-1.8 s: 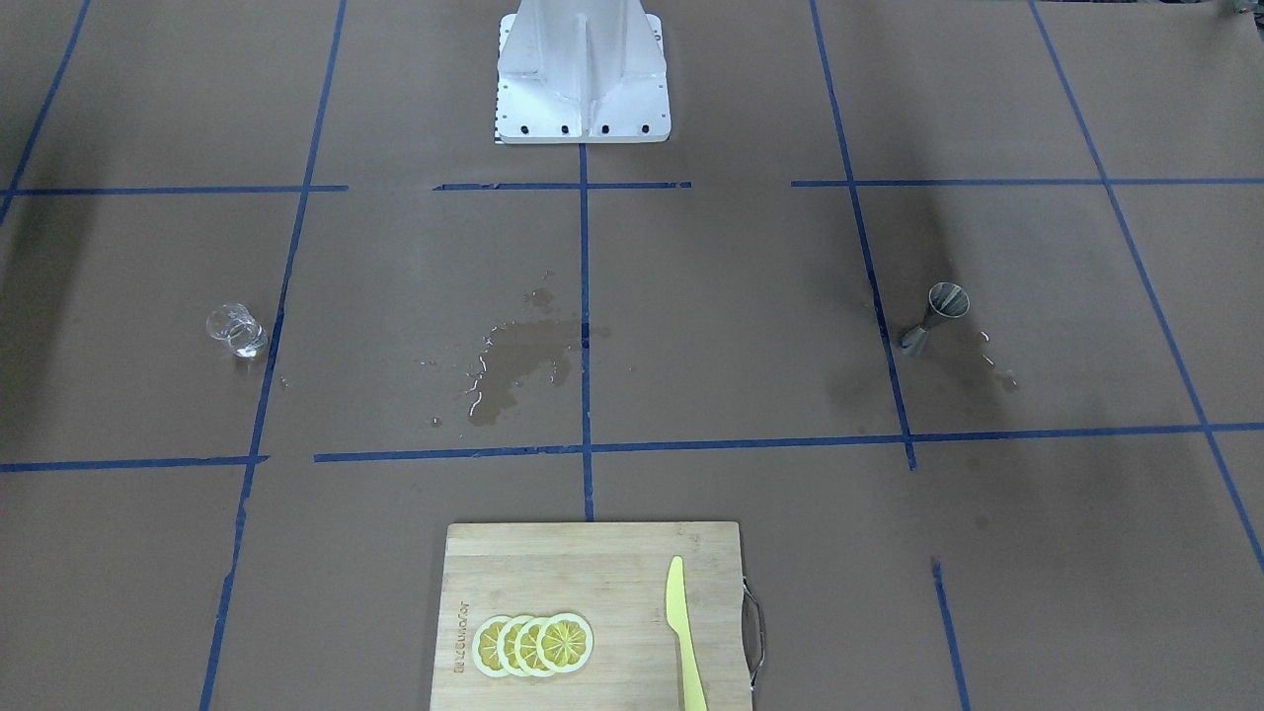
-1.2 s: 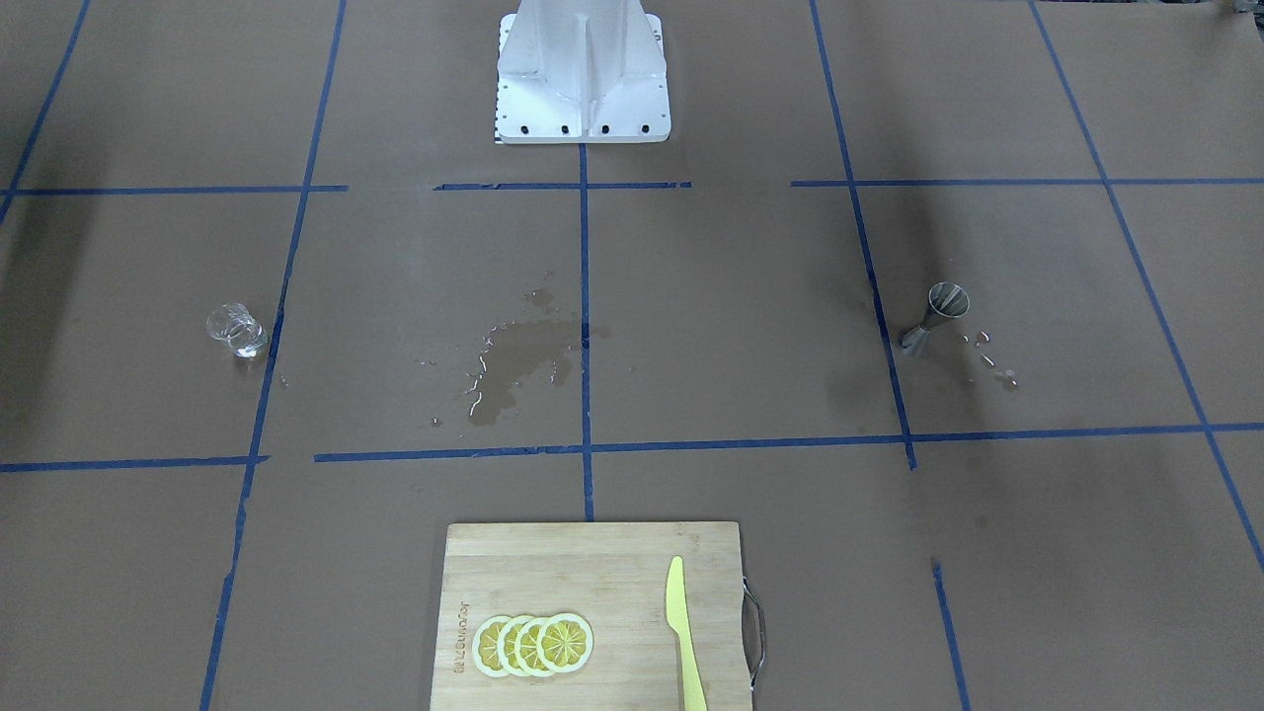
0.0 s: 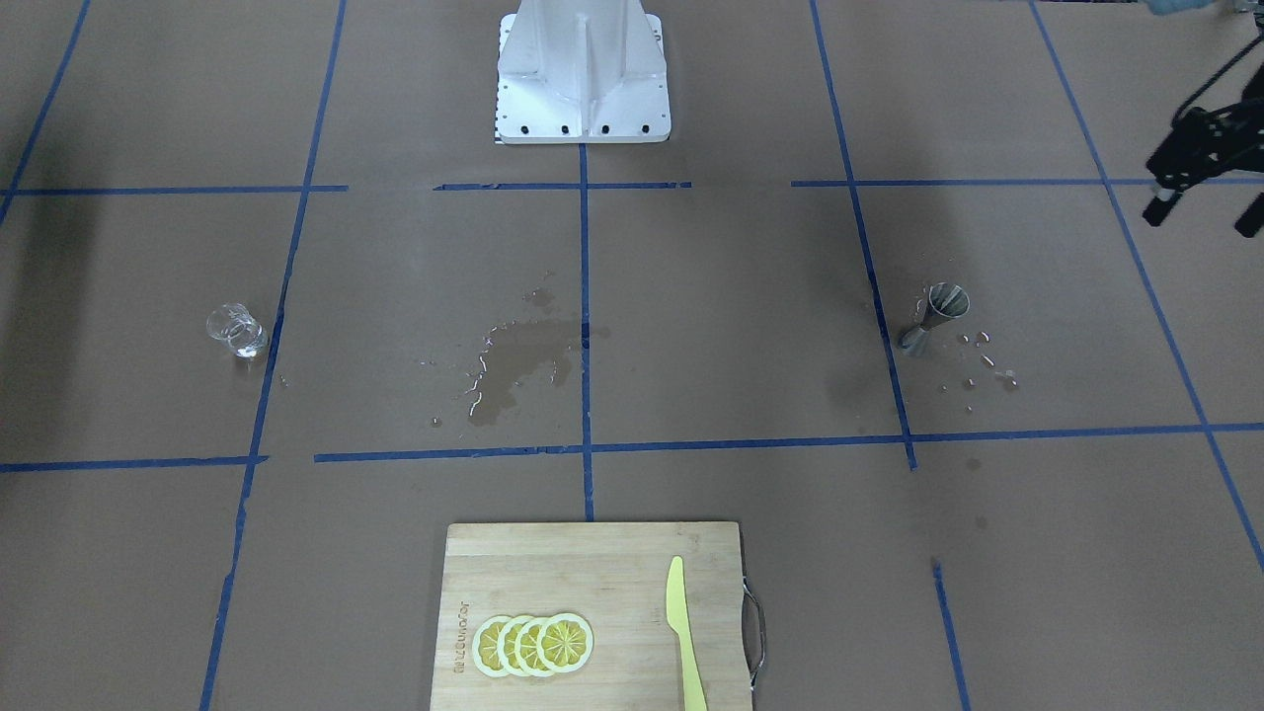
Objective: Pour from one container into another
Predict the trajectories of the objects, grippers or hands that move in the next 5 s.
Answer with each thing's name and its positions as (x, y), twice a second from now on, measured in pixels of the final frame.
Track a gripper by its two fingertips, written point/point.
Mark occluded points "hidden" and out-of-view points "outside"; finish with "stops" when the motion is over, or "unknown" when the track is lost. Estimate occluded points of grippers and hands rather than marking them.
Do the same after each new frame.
robot's left gripper: (1198, 223)/(1115, 213) (1089, 214)/(1017, 204) (1035, 225)/(964, 222) (983, 237)/(916, 245) (938, 272)/(875, 287) (948, 285)/(886, 303) (959, 299)/(900, 312) (946, 317)/(887, 325) (948, 323)/(887, 332) (947, 327)/(892, 335) (948, 329)/(897, 337)
robot's right gripper: outside outside outside outside (10, 210)/outside (86, 200)/(2, 197) (108, 202)/(24, 201) (111, 201)/(27, 202) (114, 199)/(31, 201) stops

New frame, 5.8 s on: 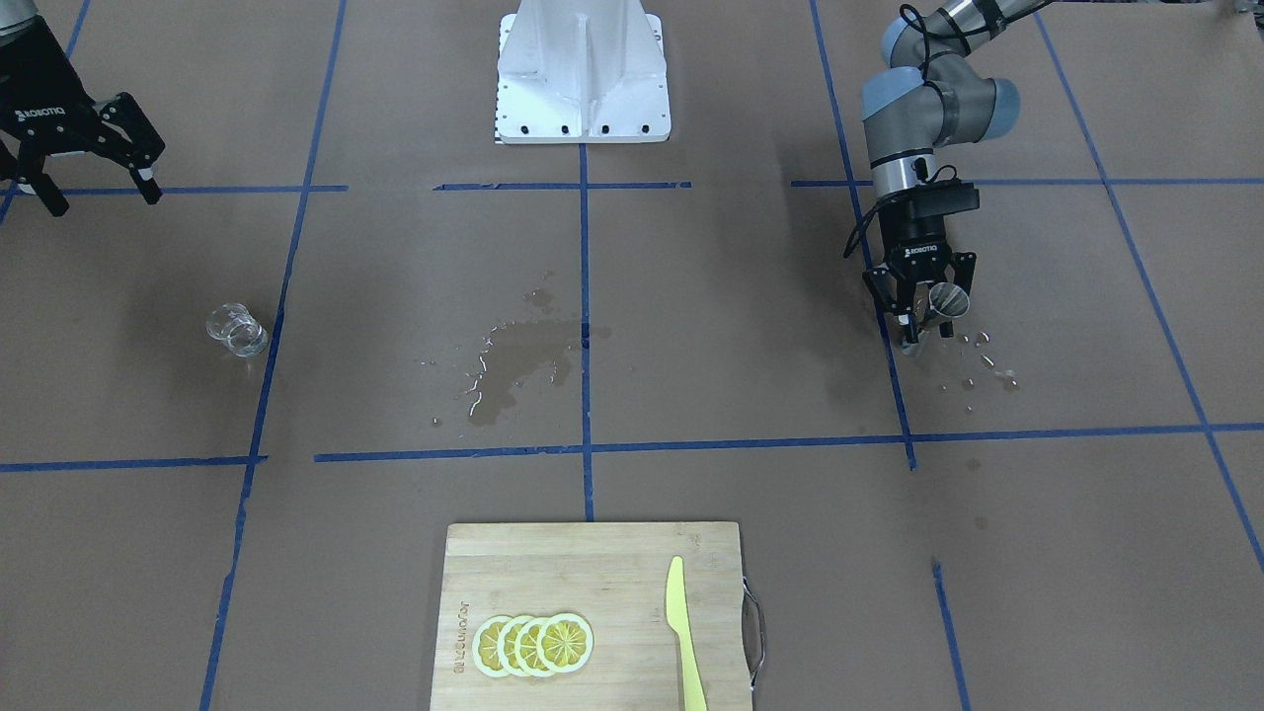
steel jigger: (934, 318) (936, 311) (937, 304) (922, 300) (890, 298) (858, 297) (838, 299) stops
robot's left gripper: (953, 335)/(908, 342) (938, 339)/(922, 341) (940, 330)/(923, 331) (936, 327)/(919, 326) (914, 323)/(897, 321) (866, 323)/(848, 319) (826, 333)/(808, 329) stops
robot's right gripper: (152, 201)/(66, 212) (165, 202)/(78, 213) (182, 210)/(94, 220) (235, 240)/(155, 251) (226, 259)/(147, 269) (244, 282)/(168, 291) (279, 314)/(205, 321) (275, 326)/(201, 331) (285, 331)/(211, 337) (280, 337)/(205, 341) (278, 341)/(202, 345)

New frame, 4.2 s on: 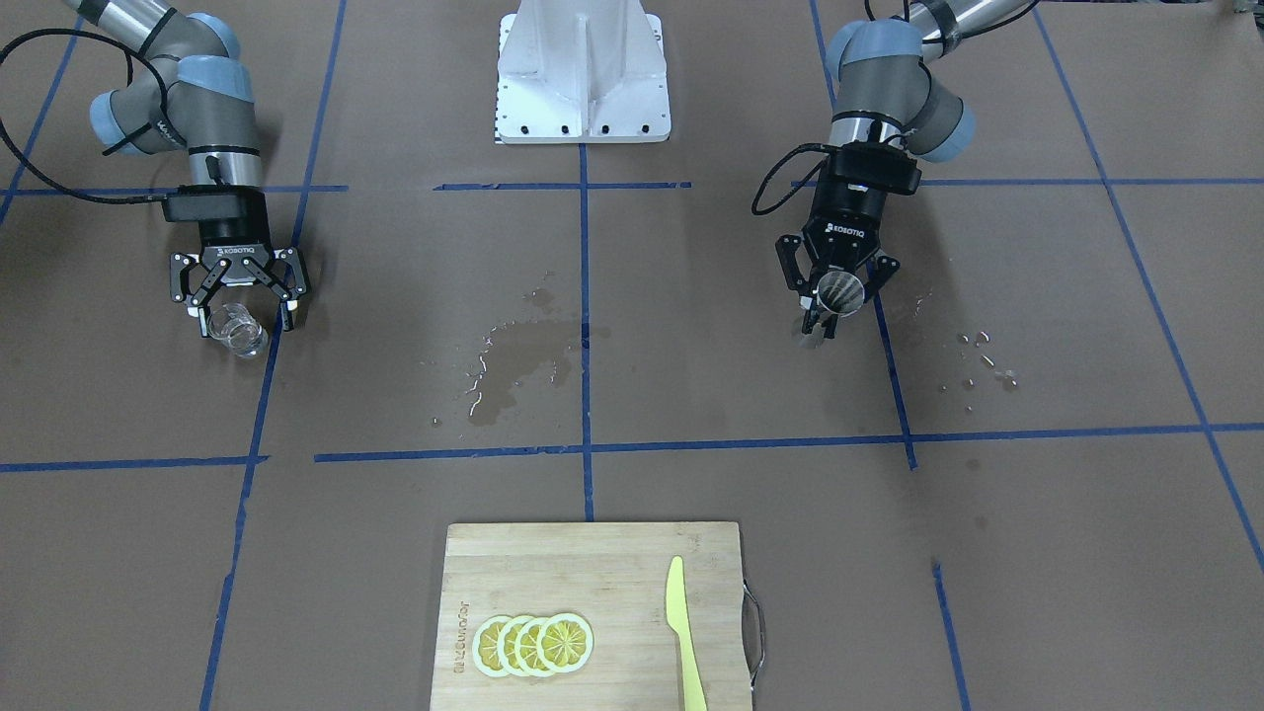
small clear glass cup: (237, 330) (237, 330) (237, 330) (237, 330) (237, 330) (237, 330) (256, 315) (282, 294) (313, 275) (350, 259) (386, 242)
steel jigger: (831, 306) (833, 307) (835, 308) (835, 308) (833, 307) (830, 306) (773, 294) (697, 277) (641, 266) (603, 260) (565, 254)
robot's left gripper: (825, 338)/(808, 334) (829, 340)/(811, 336) (830, 340)/(812, 336) (830, 340)/(812, 336) (828, 339)/(810, 335) (826, 339)/(808, 335) (817, 337)/(800, 333) (709, 313)/(693, 306) (630, 292)/(615, 283) (586, 276)/(574, 264) (555, 278)/(545, 265)
robot's right gripper: (286, 332)/(211, 337) (276, 339)/(201, 343) (279, 342)/(204, 346) (279, 344)/(209, 348) (274, 347)/(212, 351) (263, 353)/(223, 355) (270, 342)/(229, 347) (313, 321)/(269, 332) (357, 296)/(311, 310) (401, 277)/(356, 292) (417, 260)/(372, 275)

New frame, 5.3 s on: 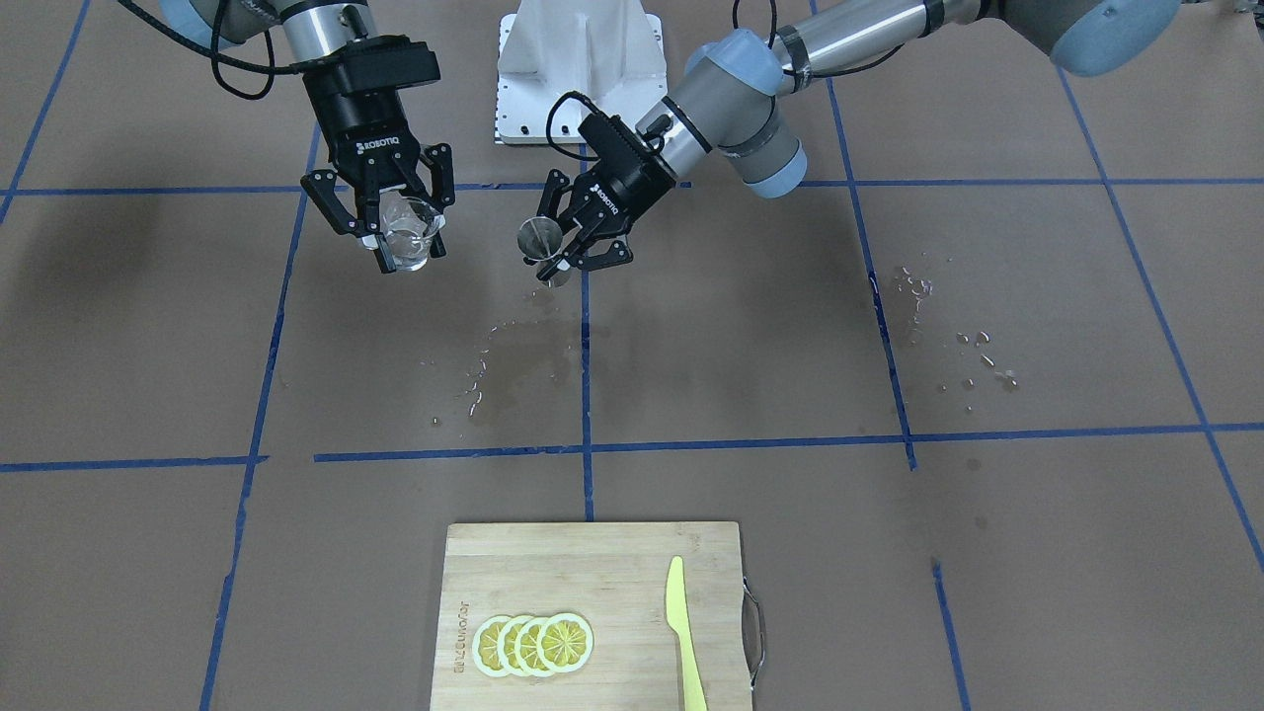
small clear glass cup: (405, 233) (406, 234) (409, 235) (415, 235) (424, 232) (437, 224) (448, 217) stops
steel jigger: (545, 251) (525, 250) (510, 249) stops
robot's left gripper: (541, 277)/(531, 264) (514, 272)/(505, 259) (503, 275)/(493, 263) stops
robot's right gripper: (435, 260)/(392, 274) (432, 264)/(391, 276) (434, 266)/(394, 277) (429, 271)/(393, 280) (436, 266)/(402, 274) (455, 252)/(426, 258) (459, 250)/(433, 254) (459, 248)/(437, 248) (447, 249)/(430, 246) stops

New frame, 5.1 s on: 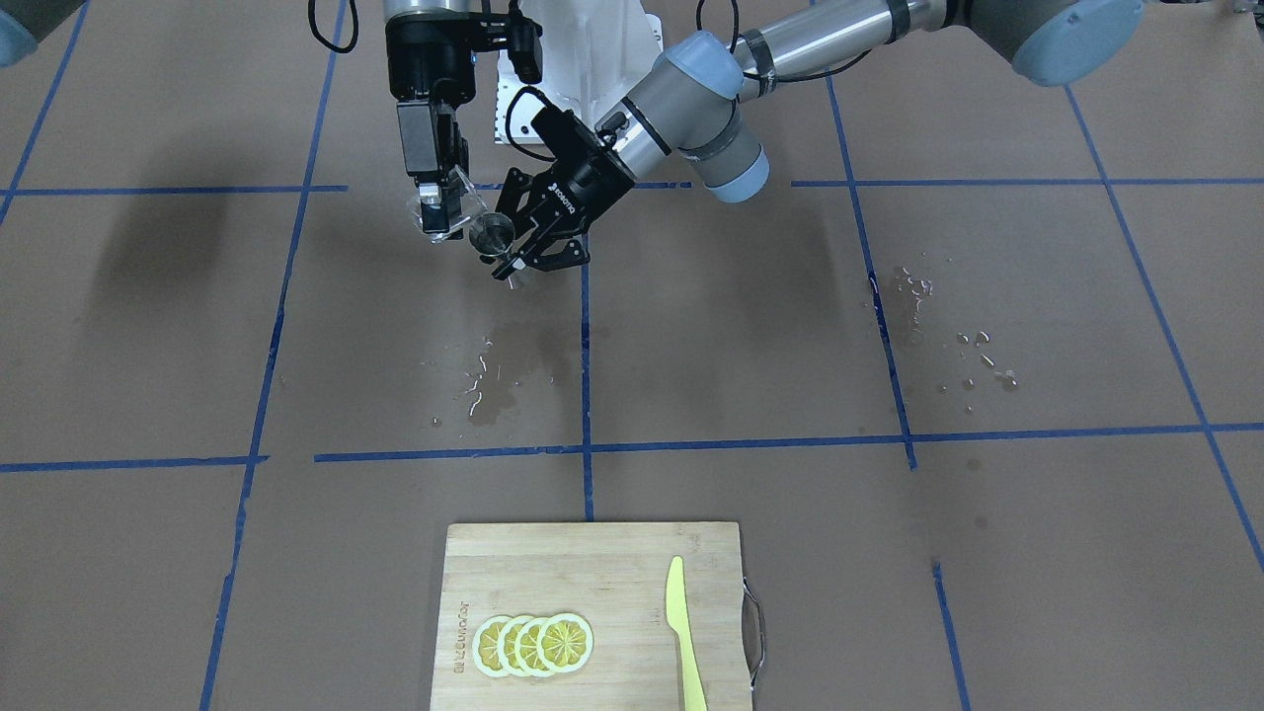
small clear glass cup: (446, 207) (432, 187) (418, 166) (378, 156) (316, 188) (246, 238) (184, 281) (152, 293) (120, 304) (103, 310) (92, 312)
steel jigger: (502, 249) (504, 248) (507, 247) (538, 264) (603, 287) (680, 312) (765, 332) (887, 332) (1008, 332) (1018, 318) (979, 299)
robot's left gripper: (496, 275)/(487, 262) (496, 274)/(487, 261) (499, 274)/(490, 261) (526, 288)/(516, 276) (598, 331)/(584, 321) (678, 360)/(664, 351) (817, 366)/(800, 359) (952, 356)/(934, 352) (1024, 357)/(1006, 356) (1035, 351)/(1018, 353) (981, 326)/(965, 327)
robot's right gripper: (450, 242)/(436, 237) (469, 232)/(446, 228) (446, 213)/(406, 210) (408, 193)/(354, 193) (350, 216)/(293, 219) (256, 292)/(201, 302) (201, 326)/(146, 335) (168, 331)/(116, 336) (153, 336)/(104, 338) (127, 343)/(81, 343) (120, 344)/(74, 345)

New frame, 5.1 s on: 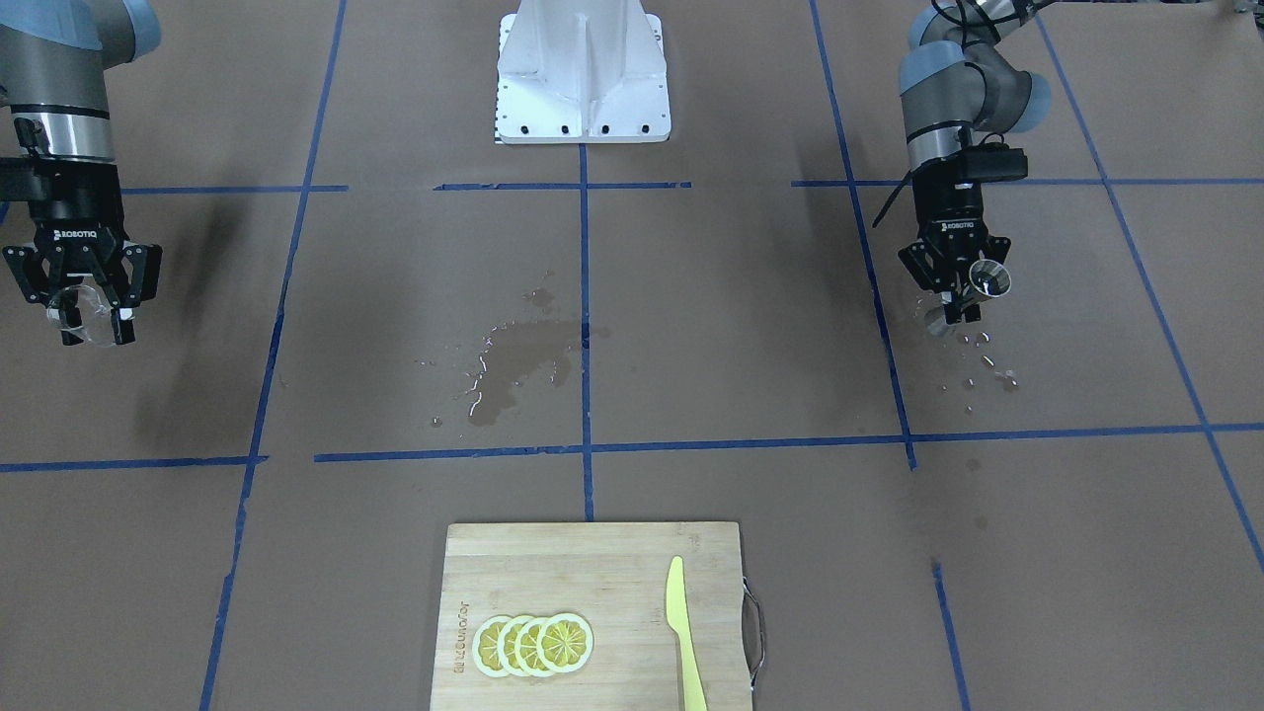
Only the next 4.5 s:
small clear glass cup: (89, 312) (114, 308) (131, 304) (148, 299) (160, 295) (167, 293) (170, 293) (176, 294) (196, 292) (228, 288)
steel jigger: (970, 294) (939, 287) (930, 284) (923, 282) stops
robot's left gripper: (968, 321)/(953, 322) (928, 309)/(913, 310) (919, 307)/(904, 307) (922, 308)/(907, 308) (935, 306)/(897, 307) (940, 296)/(876, 296) (946, 274)/(881, 270) (936, 242)/(874, 233) (943, 201)/(881, 187) (952, 180)/(889, 164)
robot's right gripper: (124, 343)/(79, 344) (152, 336)/(107, 337) (165, 332)/(120, 334) (181, 327)/(136, 329) (189, 323)/(145, 325) (194, 321)/(150, 323) (195, 321)/(151, 323) (200, 321)/(158, 322) (217, 318)/(176, 318) (256, 309)/(217, 311)

